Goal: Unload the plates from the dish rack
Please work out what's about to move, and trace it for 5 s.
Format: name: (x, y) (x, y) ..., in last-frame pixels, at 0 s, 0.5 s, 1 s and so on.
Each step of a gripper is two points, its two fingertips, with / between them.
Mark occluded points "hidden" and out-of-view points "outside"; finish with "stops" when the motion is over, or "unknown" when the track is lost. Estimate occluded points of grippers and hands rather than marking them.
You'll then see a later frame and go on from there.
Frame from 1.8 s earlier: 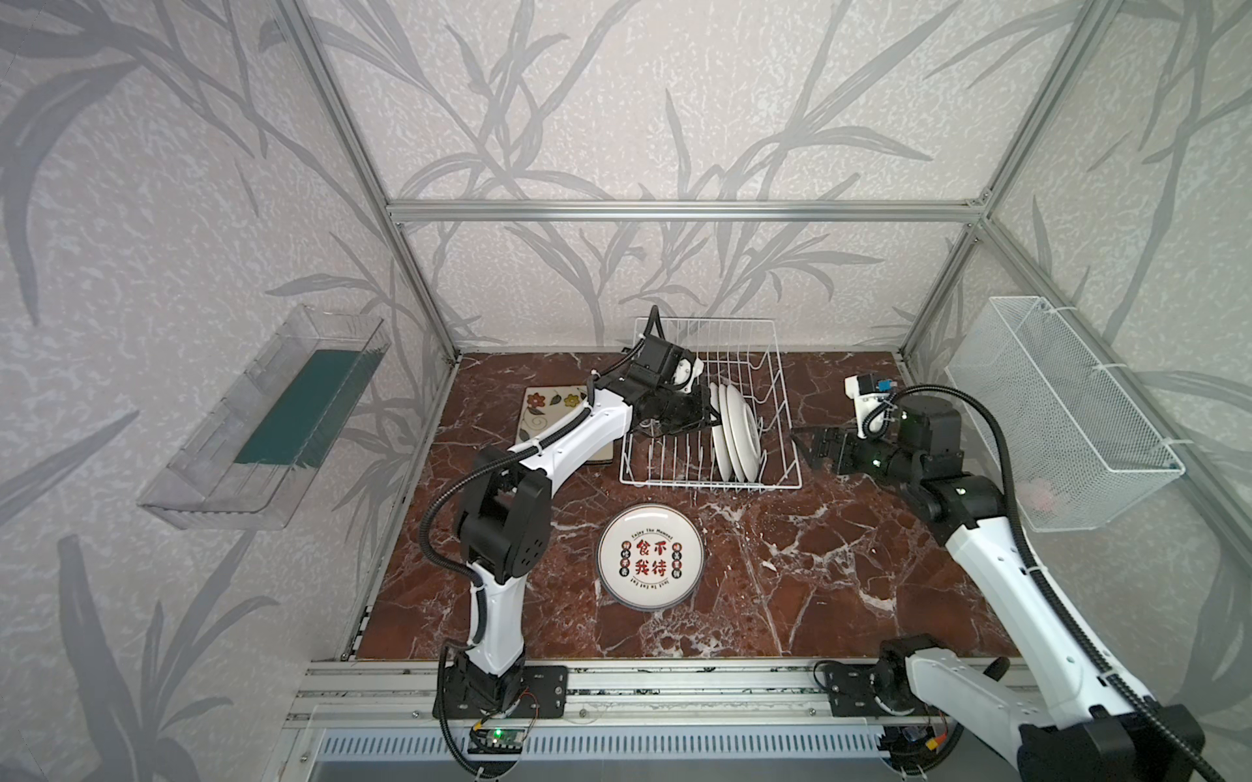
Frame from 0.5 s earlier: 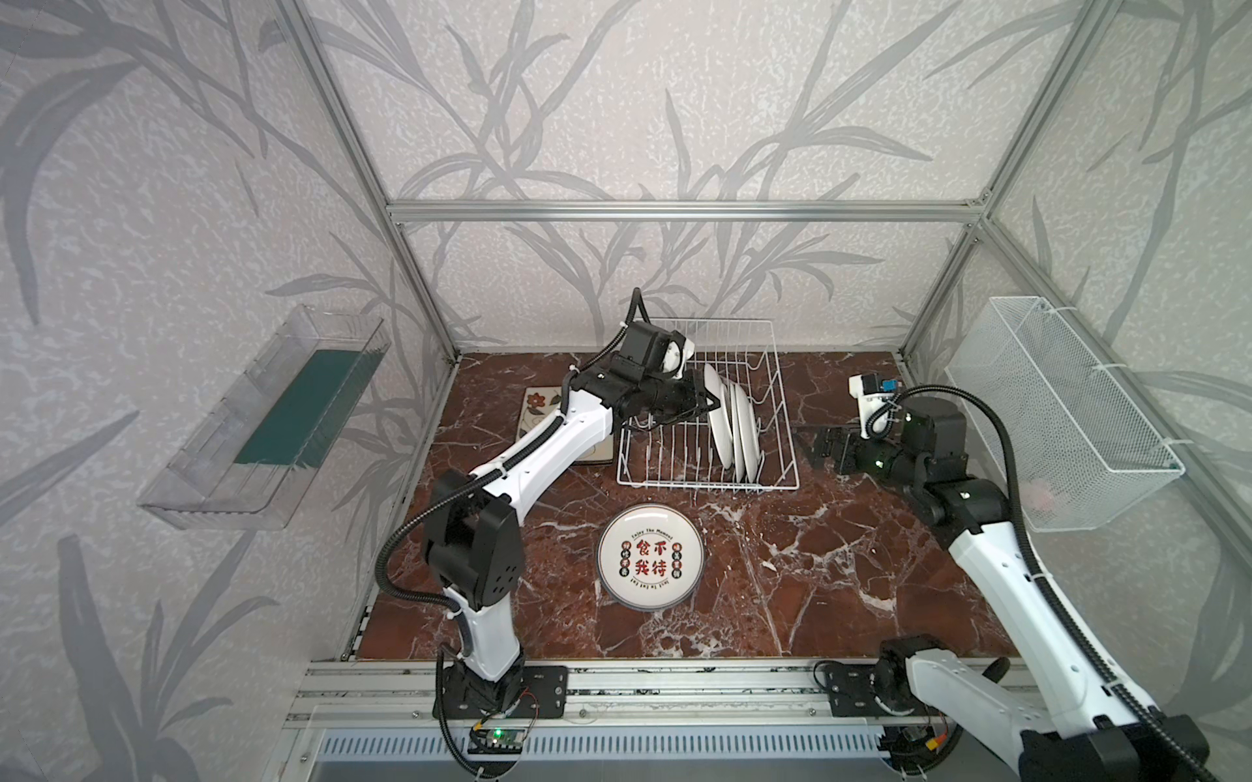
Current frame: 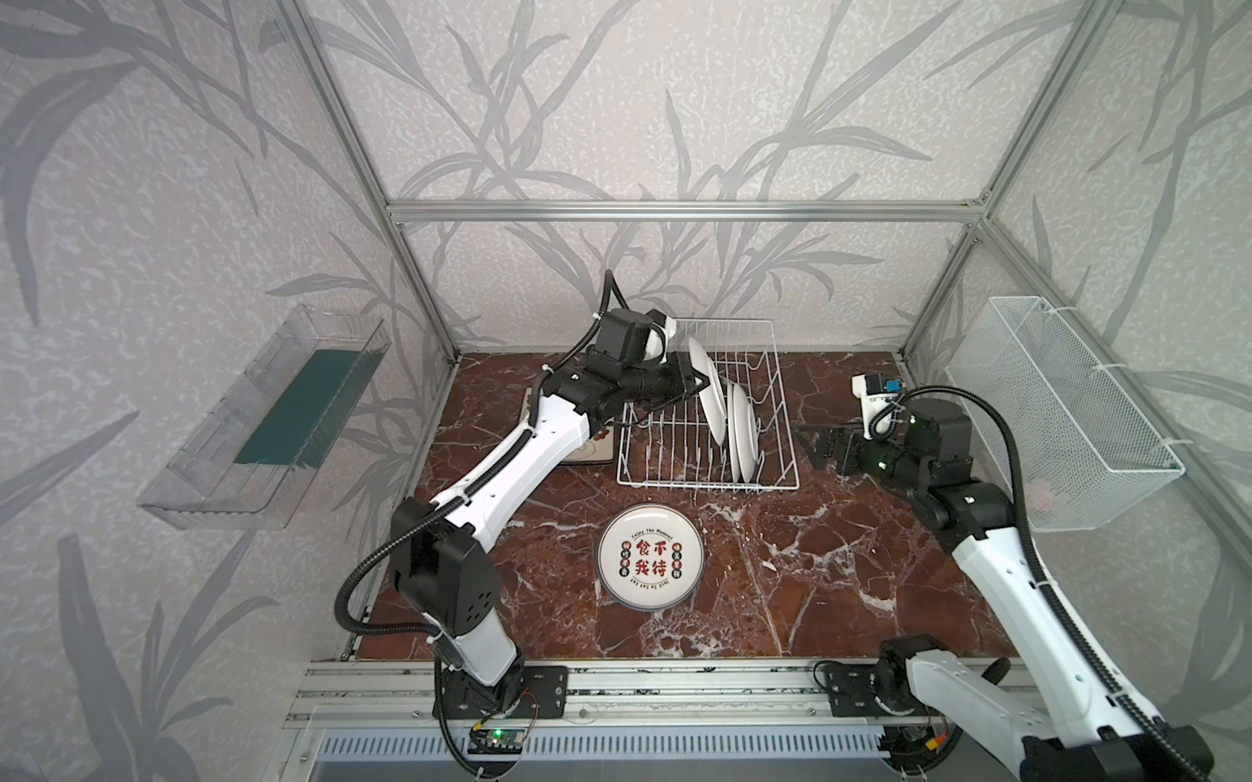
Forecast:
white plate with orange sunburst: (706, 391) (692, 378) (683, 360) (686, 364) (700, 386) (705, 398) (706, 400) (706, 399) (715, 401) (734, 429) (727, 503)
robot's left gripper: (707, 382)/(709, 381) (694, 377)/(696, 377) (685, 368)/(687, 368) (674, 395)/(676, 398) (686, 427)/(687, 430) (692, 438)/(692, 441) (686, 442)/(686, 445) (688, 443)/(688, 446) (690, 420)/(691, 455) (629, 379)/(663, 429) (574, 375)/(622, 403)
robot's right gripper: (797, 430)/(838, 427) (794, 429)/(833, 428) (790, 424)/(826, 427) (791, 393)/(820, 405) (757, 378)/(782, 390) (741, 383)/(760, 393) (739, 391)/(752, 397) (740, 396)/(745, 398) (748, 396)/(751, 398) (778, 406)/(781, 408) (766, 485)/(768, 486)

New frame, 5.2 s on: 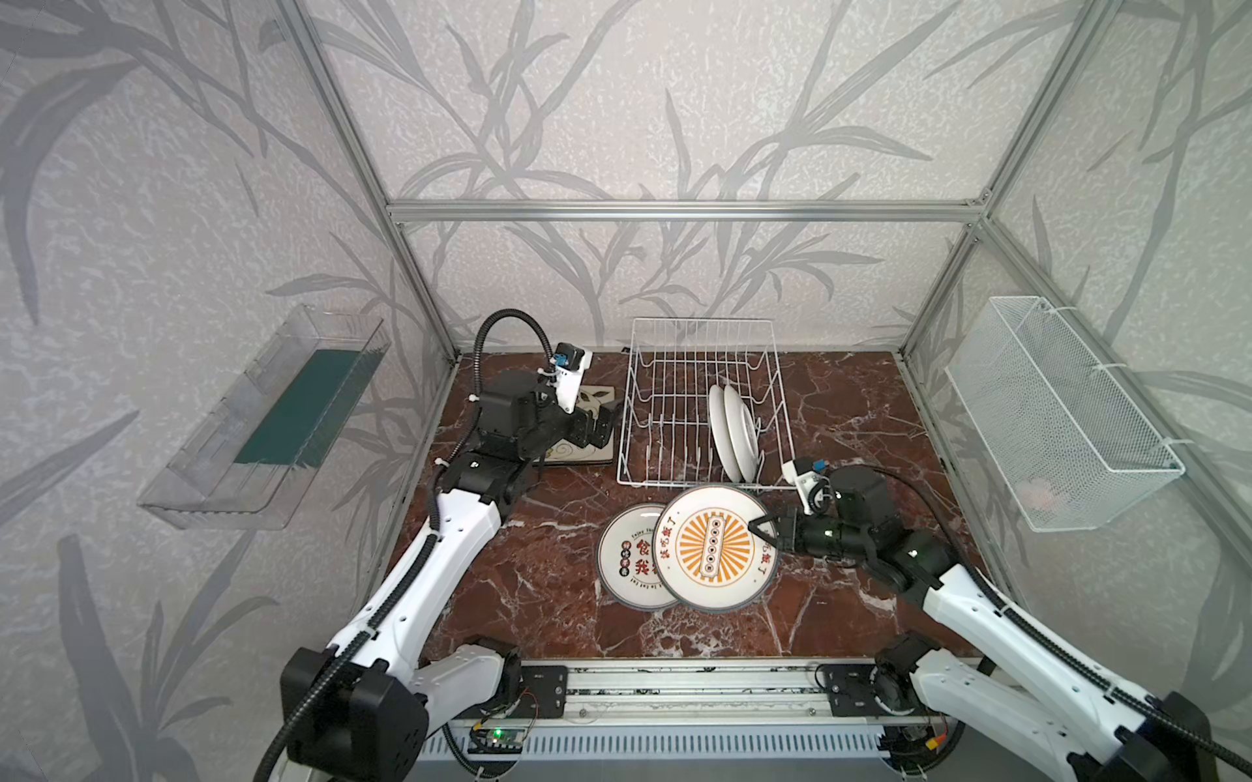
white plate with orange sunburst: (714, 547) (683, 567) (659, 563) (655, 560) stops
robot's left gripper: (574, 379)/(621, 402) (571, 381)/(617, 399) (569, 381)/(616, 399) (568, 383)/(615, 400) (569, 386)/(615, 403) (572, 392)/(617, 406) (571, 391)/(617, 405) (570, 390)/(616, 401) (567, 371)/(615, 380) (611, 370)/(650, 376) (667, 411)/(694, 409)
robot's right gripper: (749, 526)/(752, 527) (714, 547)/(717, 548) (690, 546)/(693, 548) (683, 546)/(689, 548) (681, 549)/(695, 555) (677, 548)/(699, 555) (678, 551)/(706, 557) (670, 550)/(710, 552) (684, 539)/(721, 523) (759, 482)/(807, 460) (795, 454)/(847, 443)

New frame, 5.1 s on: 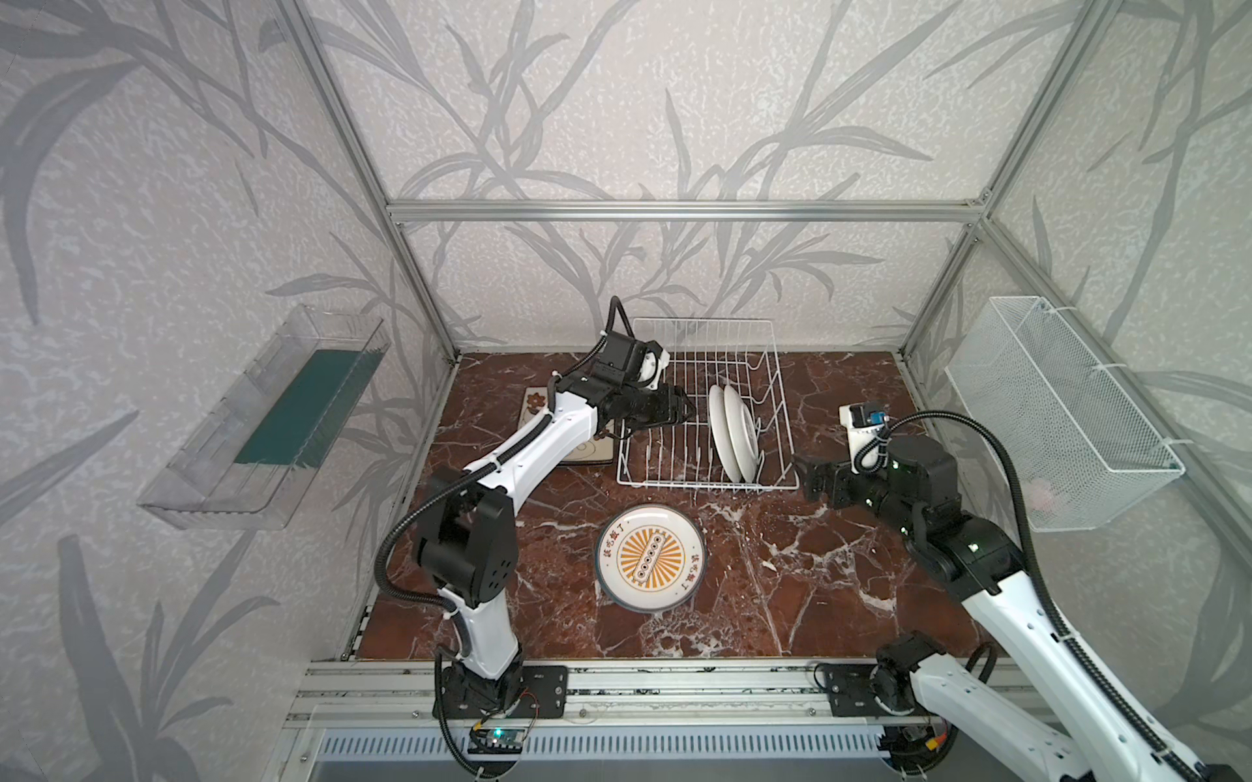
white plate with orange sunburst: (726, 434) (726, 434) (726, 434) (727, 433) (729, 431) (733, 430) (735, 426) (732, 415) (728, 402) (723, 390) (709, 379)
robot's left gripper: (672, 416)/(696, 412) (702, 420)/(720, 414) (712, 428)/(725, 423) (719, 422)/(725, 419) (726, 416)/(729, 415) (732, 415)/(734, 414) (733, 416)/(735, 415) (735, 397)/(737, 396) (729, 392)/(732, 391) (725, 376)/(727, 375) (715, 370)/(718, 369)

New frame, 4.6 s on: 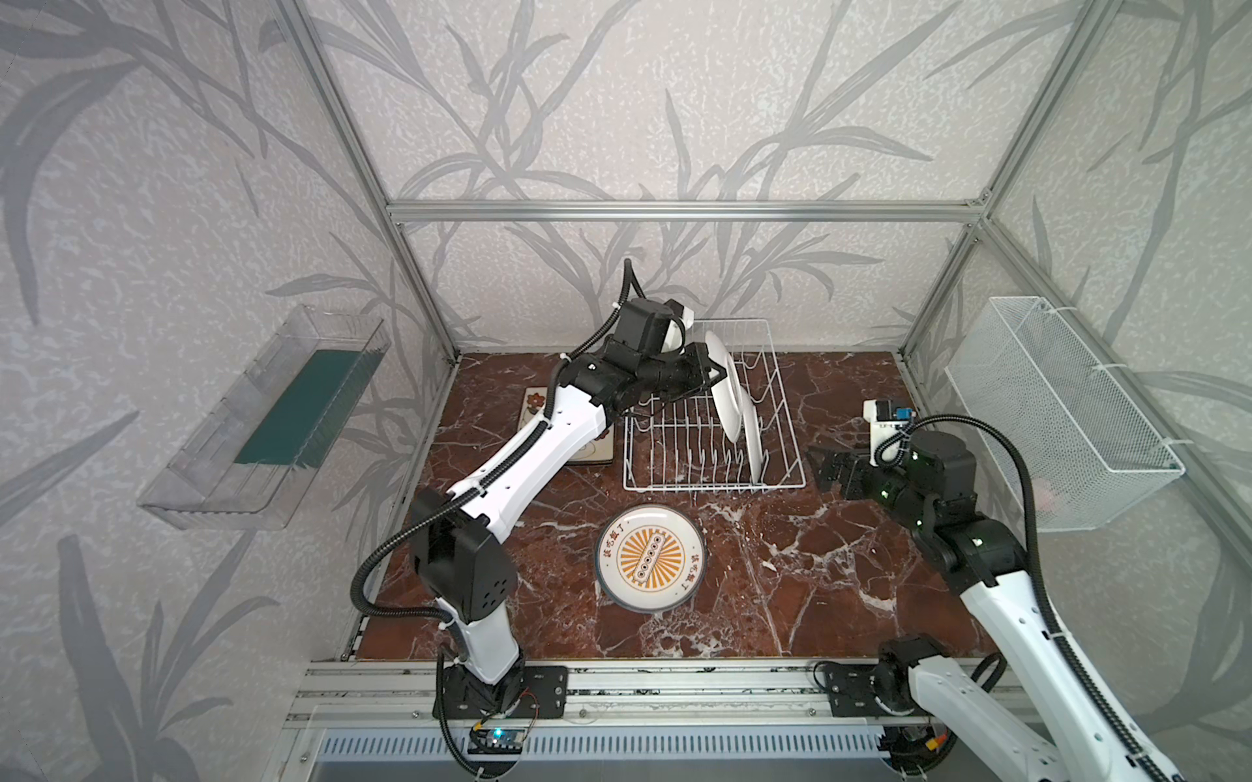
white plate with orange sunburst: (722, 387) (705, 377) (689, 366) (682, 368) (692, 389) (701, 402) (704, 399) (712, 396) (737, 391) (754, 413) (758, 449)
robot's left gripper: (724, 374)/(726, 373) (712, 367)/(714, 366) (695, 363)/(698, 363) (680, 386)/(683, 388) (681, 428)/(682, 431) (687, 441)/(687, 444) (688, 440)/(687, 442) (690, 427)/(689, 446) (684, 404)/(691, 454) (631, 395)/(660, 443) (579, 375)/(627, 409)
robot's right gripper: (807, 448)/(854, 447) (804, 447)/(849, 445) (797, 445)/(837, 446) (789, 409)/(820, 419) (758, 381)/(785, 395) (732, 392)/(757, 405) (735, 399)/(744, 404) (748, 401)/(750, 402) (788, 389)/(789, 391) (833, 393)/(834, 395) (799, 447)/(800, 449)

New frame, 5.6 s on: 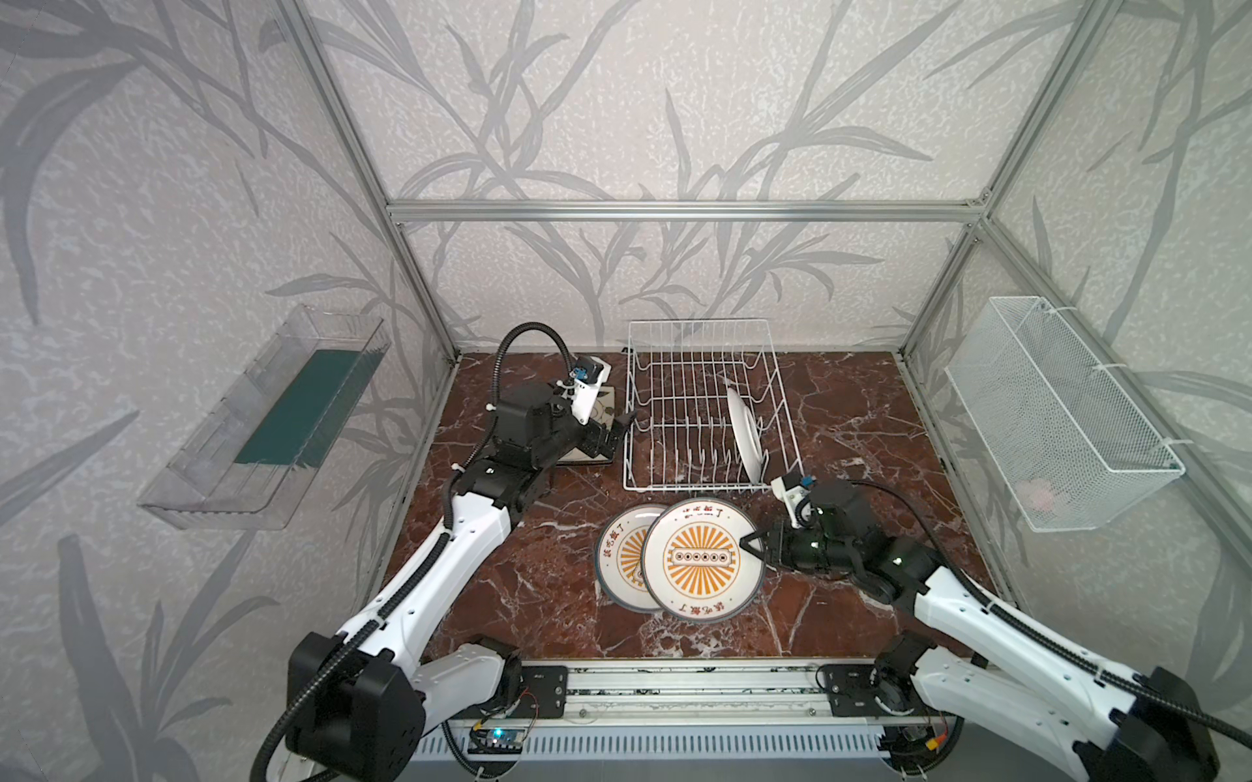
white plate with orange sunburst: (702, 559) (680, 560) (663, 559) (658, 559) (654, 558) stops
robot's left gripper: (588, 386)/(633, 413) (593, 393)/(634, 422) (593, 398)/(634, 429) (592, 401)/(633, 432) (593, 404)/(633, 436) (593, 407)/(633, 438) (594, 408)/(633, 438) (594, 407)/(634, 437) (605, 363)/(650, 385) (671, 384)/(709, 389) (708, 419)/(738, 416)
robot's right gripper: (741, 542)/(743, 543) (713, 541)/(716, 542) (698, 548)/(700, 549) (687, 542)/(699, 548) (686, 541)/(704, 550) (680, 546)/(701, 555) (682, 547)/(710, 554) (675, 549)/(702, 554) (708, 517)/(743, 504) (804, 452)/(857, 447) (809, 459)/(859, 458)

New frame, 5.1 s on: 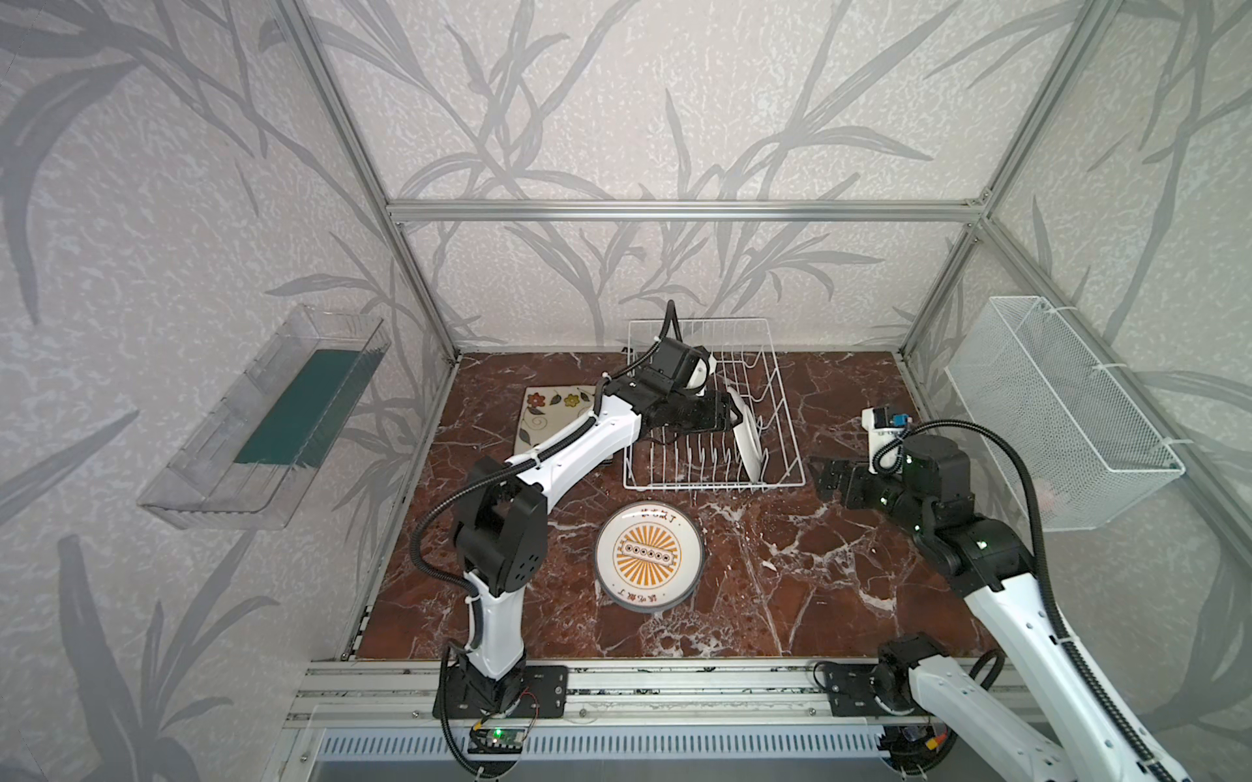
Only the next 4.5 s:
white plate: (745, 434) (745, 434) (745, 434) (745, 434) (746, 432) (747, 431) (746, 414) (727, 383) (698, 360) (680, 367)
robot's left gripper: (711, 421)/(740, 418) (727, 427)/(746, 422) (735, 432)/(749, 428) (742, 432)/(749, 430) (750, 429)/(752, 428) (748, 427)/(750, 426) (747, 407)/(749, 406) (734, 385)/(736, 385) (699, 379)/(701, 380) (664, 411)/(666, 413)
robot's right gripper: (809, 460)/(859, 460) (812, 462)/(861, 464) (813, 461)/(861, 465) (814, 460)/(863, 463) (814, 459)/(863, 462) (815, 456)/(863, 461) (813, 455)/(860, 460) (812, 437)/(857, 446) (789, 396)/(826, 410) (756, 391)/(790, 405)

